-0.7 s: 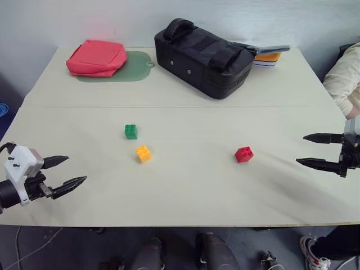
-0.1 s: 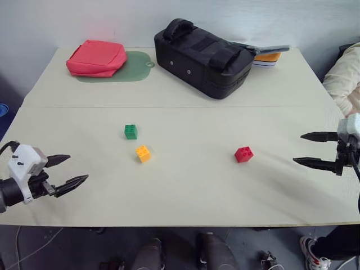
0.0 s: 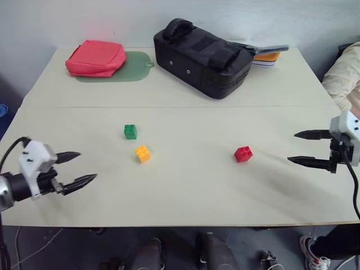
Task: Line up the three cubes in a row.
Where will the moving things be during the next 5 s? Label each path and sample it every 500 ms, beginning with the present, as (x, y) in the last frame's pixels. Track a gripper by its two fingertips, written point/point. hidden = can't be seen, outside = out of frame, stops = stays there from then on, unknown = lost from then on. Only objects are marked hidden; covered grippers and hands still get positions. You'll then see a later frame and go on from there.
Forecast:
red toy brick: (244, 154) (244, 154) (243, 153) (239, 167) (229, 184) (227, 186) stops
left gripper: (81, 154)/(97, 174) (124, 152)/(128, 181) (153, 148)/(150, 181) (164, 149)/(159, 184) (173, 158)/(165, 194) (173, 159)/(165, 195) (166, 158)/(163, 191) (105, 168)/(116, 192) (102, 125)/(113, 148) (128, 118)/(133, 139) (138, 120)/(143, 139)
right gripper: (294, 135)/(287, 158) (261, 138)/(262, 161) (240, 142)/(245, 161) (235, 160)/(238, 174) (226, 176)/(227, 191) (224, 180)/(225, 194) (223, 172)/(226, 198) (230, 144)/(232, 176) (228, 133)/(229, 166) (225, 128)/(224, 164) (226, 127)/(223, 164)

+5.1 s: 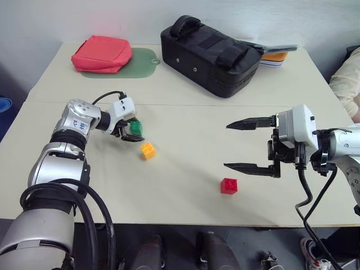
green toy brick: (136, 128) (138, 125) (159, 133) (192, 177) (195, 183) stops
left gripper: (139, 121)/(145, 139) (140, 119)/(145, 134) (162, 128)/(163, 143) (195, 174)/(195, 185) (200, 179)/(198, 192) (181, 161)/(182, 178) (163, 143)/(166, 165) (128, 147)/(134, 171) (137, 145)/(143, 166) (145, 144)/(152, 161) (154, 148)/(159, 162)
right gripper: (226, 127)/(223, 164) (228, 135)/(226, 172) (234, 152)/(236, 188) (238, 164)/(242, 199) (240, 164)/(244, 200) (237, 158)/(240, 193) (234, 152)/(237, 186) (230, 144)/(233, 178) (226, 141)/(228, 176) (222, 139)/(224, 173) (220, 143)/(224, 178)

